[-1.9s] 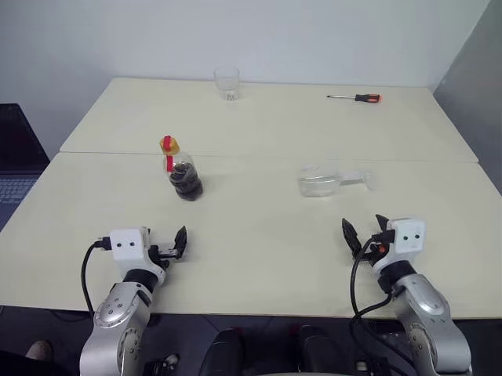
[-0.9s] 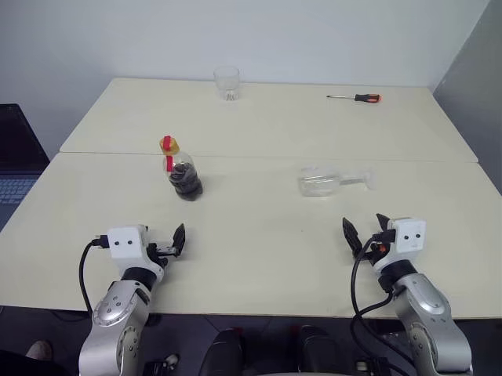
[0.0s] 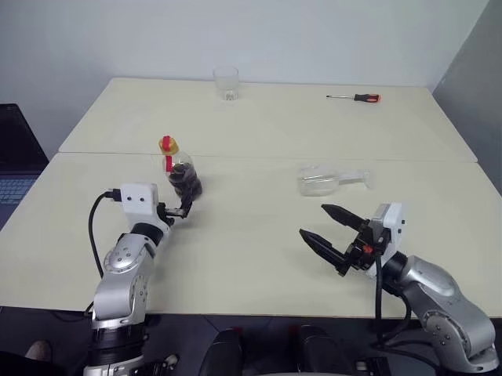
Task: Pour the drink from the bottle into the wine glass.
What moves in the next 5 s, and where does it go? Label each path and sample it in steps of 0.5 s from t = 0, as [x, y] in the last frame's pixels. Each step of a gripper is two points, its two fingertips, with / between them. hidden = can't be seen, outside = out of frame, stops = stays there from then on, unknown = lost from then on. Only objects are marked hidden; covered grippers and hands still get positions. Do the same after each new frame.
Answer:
plastic bottle of dark drink: [182, 172] [182, 172] [183, 172] [195, 175] [225, 182] [255, 190] [262, 190] [263, 188] [267, 182] stops
yellow bottle cap with red stripe: [169, 144] [169, 144] [170, 145] [185, 149] [221, 157] [256, 165] [265, 164] [266, 161] [269, 152] stops
left gripper: [155, 186]/[192, 188] [163, 177]/[199, 178] [169, 172]/[199, 173] [188, 172]/[210, 176] [226, 178]/[239, 188] [264, 184]/[268, 200] [272, 184]/[275, 201] [273, 181]/[277, 198] [278, 177]/[282, 193] stops
right gripper: [300, 230]/[321, 205] [289, 221]/[308, 193] [286, 215]/[305, 187] [279, 202]/[298, 177] [265, 178]/[283, 156] [251, 154]/[268, 136] [254, 142]/[259, 137] [252, 146]/[265, 133] stops

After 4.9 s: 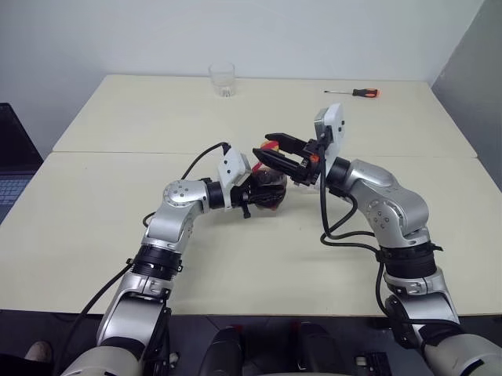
plastic bottle of dark drink: [269, 180] [269, 179] [269, 179] [269, 180] [269, 181] [269, 193] [266, 212] [269, 224] [269, 208] [270, 195] [271, 189]
yellow bottle cap with red stripe: [270, 150] [269, 149] [269, 149] [269, 151] [270, 152] [269, 164] [265, 185] [267, 196] [267, 180] [268, 167] [269, 161]
left gripper: [281, 174]/[285, 190] [281, 173]/[285, 189] [281, 173]/[285, 189] [281, 174]/[285, 190] [281, 175]/[285, 192] [282, 186]/[286, 202] [281, 205]/[285, 222] [286, 216]/[289, 233] [283, 201]/[289, 217] [282, 188]/[290, 204] [282, 181]/[289, 197]
right gripper: [253, 150]/[264, 136] [251, 148]/[263, 135] [251, 148]/[262, 135] [251, 148]/[261, 136] [252, 149]/[259, 138] [252, 164]/[256, 151] [249, 190]/[248, 174] [248, 208]/[244, 175] [248, 192]/[255, 156] [242, 172]/[260, 139] [240, 157]/[261, 132]

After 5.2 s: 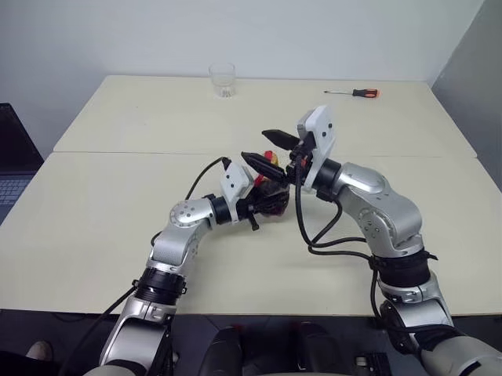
plastic bottle of dark drink: [271, 188] [269, 186] [266, 204] [264, 223] [267, 231] [264, 226] [264, 202] stops
yellow bottle cap with red stripe: [269, 160] [268, 157] [264, 175] [262, 196] [263, 201] [259, 196] [258, 172] stops
left gripper: [282, 180]/[289, 196] [281, 178]/[288, 194] [278, 196]/[285, 212] [278, 215]/[282, 233] [283, 223]/[287, 240] [279, 217]/[284, 233] [278, 193]/[284, 209] stops
right gripper: [241, 153]/[261, 132] [240, 152]/[251, 138] [235, 177]/[239, 161] [236, 207]/[231, 186] [238, 218]/[231, 185] [250, 204]/[251, 157] [246, 175]/[261, 136] [231, 169]/[250, 131] [230, 168]/[249, 134] [235, 172]/[254, 137] [245, 172]/[263, 136]

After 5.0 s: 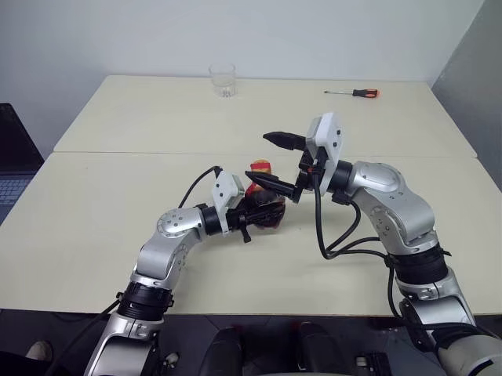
left gripper: [278, 190]/[285, 206] [276, 191]/[283, 207] [275, 192]/[281, 208] [272, 191]/[279, 207] [269, 190]/[276, 206] stops
right gripper: [245, 172]/[263, 136] [261, 172]/[279, 137] [278, 171]/[296, 139] [266, 173]/[284, 140] [249, 171]/[268, 138] [240, 166]/[260, 133] [243, 168]/[263, 133] [261, 166]/[279, 132] [271, 175]/[289, 142] [271, 177]/[288, 143] [253, 176]/[271, 143]

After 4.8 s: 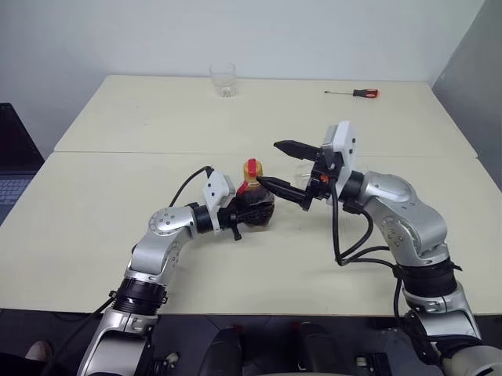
right gripper: [256, 177]/[273, 144] [250, 174]/[268, 142] [248, 174]/[267, 141] [252, 175]/[271, 141] [260, 173]/[279, 141] [275, 189]/[291, 157] [253, 178]/[267, 143] [242, 178]/[258, 145] [238, 175]/[253, 145] [239, 167]/[250, 145] [241, 159]/[248, 144]

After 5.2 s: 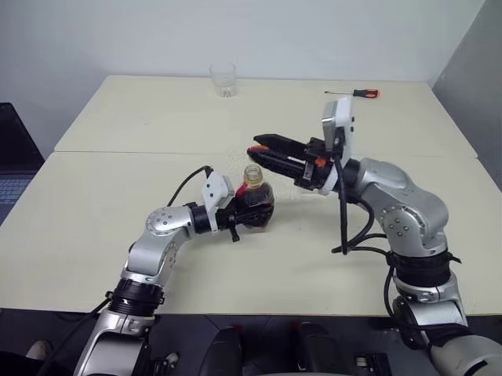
plastic bottle of dark drink: [254, 199] [255, 196] [255, 193] [260, 194] [260, 194] [232, 190] [177, 154] [158, 151] [161, 158] [154, 159] [154, 159]
yellow bottle cap with red stripe: [258, 153] [318, 170] [378, 187] [385, 206] [386, 209] hidden [386, 209] stops
left gripper: [267, 191]/[274, 207] [268, 189]/[275, 204] [268, 186]/[275, 202] [274, 188]/[281, 203] [274, 188]/[281, 204] [242, 184]/[253, 199] [169, 155]/[191, 162] [147, 152]/[170, 154] [150, 158]/[173, 161] [141, 155]/[177, 155] [139, 162]/[175, 162]
right gripper: [247, 150]/[253, 138] [306, 163]/[315, 155] [364, 176]/[376, 172] [378, 195]/[391, 192] [373, 192]/[406, 191] [325, 205]/[351, 184] [269, 209]/[289, 178] [245, 197]/[267, 168] [247, 196]/[271, 168] [249, 194]/[272, 167] [257, 196]/[280, 168]

